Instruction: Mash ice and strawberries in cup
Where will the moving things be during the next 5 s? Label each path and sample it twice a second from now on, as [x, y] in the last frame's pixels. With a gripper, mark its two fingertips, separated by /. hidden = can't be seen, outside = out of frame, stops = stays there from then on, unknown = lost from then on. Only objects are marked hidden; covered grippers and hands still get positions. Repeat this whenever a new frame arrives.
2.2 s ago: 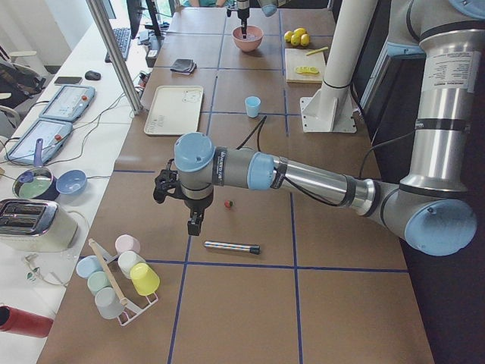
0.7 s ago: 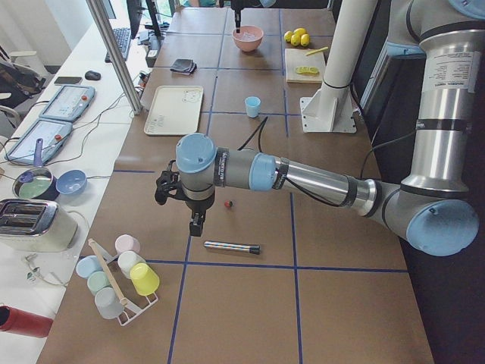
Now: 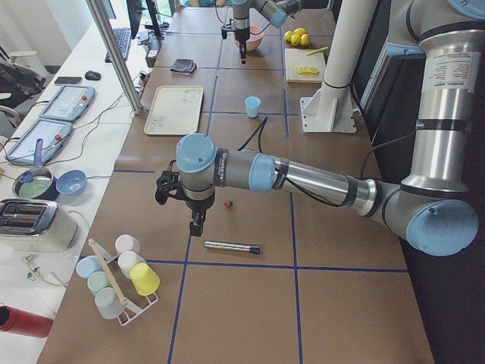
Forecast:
clear ice cube: [243, 63] [248, 78] [253, 93] hidden hidden hidden hidden hidden hidden hidden hidden
robot's left gripper: [199, 232]/[205, 205] [199, 232]/[205, 205] [199, 232]/[205, 206] [200, 234]/[206, 207] [200, 234]/[206, 207] [200, 232]/[206, 205] [204, 223]/[211, 199] [220, 210]/[222, 188] [230, 203]/[231, 184] [230, 200]/[231, 182] [226, 202]/[227, 185]
robot's right gripper: [243, 64]/[243, 62] [251, 85]/[251, 82] [253, 96]/[253, 94] [254, 99]/[254, 96] [254, 100]/[253, 95] [252, 99]/[251, 88] [237, 76]/[237, 67] [219, 41]/[218, 33] [212, 13]/[209, 6] [217, 1]/outside [229, 0]/outside

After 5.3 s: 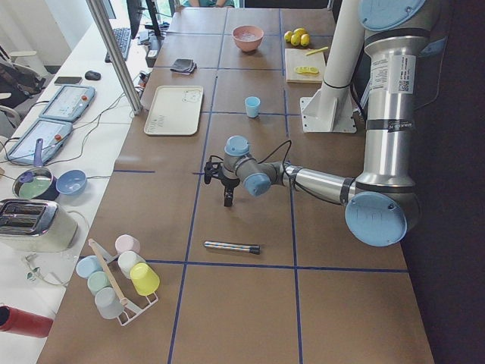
small red strawberry: hidden hidden hidden hidden hidden [229, 206] [230, 198] [228, 172] [229, 132] [234, 108] [240, 97]
robot's left gripper: [226, 205]/[227, 188] [227, 210]/[228, 192] [227, 211]/[228, 195] [228, 211]/[228, 196] [227, 210]/[228, 196] [227, 209]/[228, 202] [228, 202]/[229, 196] [228, 180]/[228, 174] [225, 130]/[224, 125] [234, 104]/[233, 99] [245, 99]/[243, 94]

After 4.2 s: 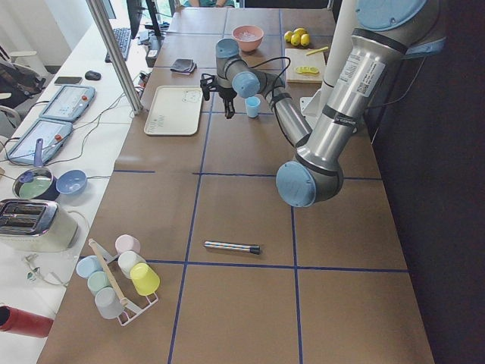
small red strawberry: [230, 116] [237, 102] hidden hidden hidden hidden hidden hidden hidden hidden hidden
robot's left gripper: [229, 117]/[228, 111] [238, 100]/[236, 95] [248, 99]/[247, 95] [253, 101]/[251, 97] [254, 102]/[252, 95] [254, 102]/[250, 88] [247, 105]/[244, 91] [230, 131]/[231, 116] [215, 171]/[220, 153] [215, 212]/[221, 193] [214, 240]/[219, 219]

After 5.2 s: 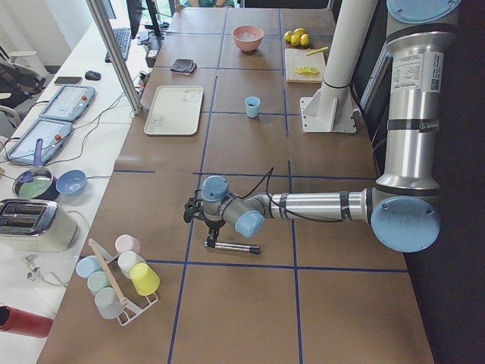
steel muddler with black tip: [232, 247] [232, 247] [232, 247] [232, 247] [232, 247] [232, 247] [232, 247] [232, 247] [229, 239] [226, 231] [223, 223]
robot's left gripper: [213, 245]/[219, 224] [215, 253]/[220, 232] [216, 255]/[220, 234] [216, 256]/[220, 235] [216, 256]/[220, 235] [216, 255]/[219, 236] [216, 255]/[220, 237] [217, 256]/[221, 238] [218, 254]/[220, 241] [218, 249]/[219, 243] [211, 228]/[213, 222]

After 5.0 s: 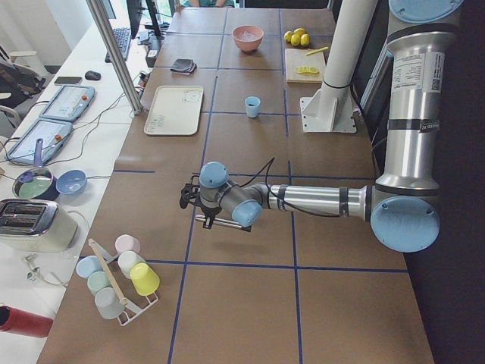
steel muddler with black tip: [223, 223] [215, 185] [207, 147] [204, 114] [217, 101] [230, 88] [241, 79] [247, 74] [249, 74] [246, 78] [246, 82]
robot's left gripper: [210, 226]/[212, 220] [194, 182]/[196, 176] [184, 143]/[188, 138] [189, 104]/[193, 99] [202, 88]/[207, 83] [219, 80]/[224, 76] [238, 73]/[242, 69] [247, 67]/[251, 64] [241, 66]/[245, 62] [240, 71]/[243, 68] [240, 74]/[244, 71]

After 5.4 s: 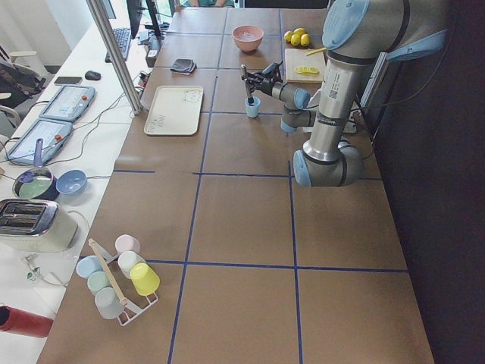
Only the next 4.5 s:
steel muddler with black tip: [247, 85] [248, 87] [250, 89] [251, 91] [251, 87] [248, 79] [238, 71] [227, 82] [215, 106] [203, 130]
robot's left gripper: [242, 77]/[245, 74] [246, 80]/[249, 77] [246, 81]/[249, 78] [245, 83]/[249, 80] [245, 80]/[248, 77] [240, 71]/[244, 67] [231, 58]/[234, 55] [211, 72]/[215, 68] [185, 96]/[189, 91] [184, 126]/[186, 121]

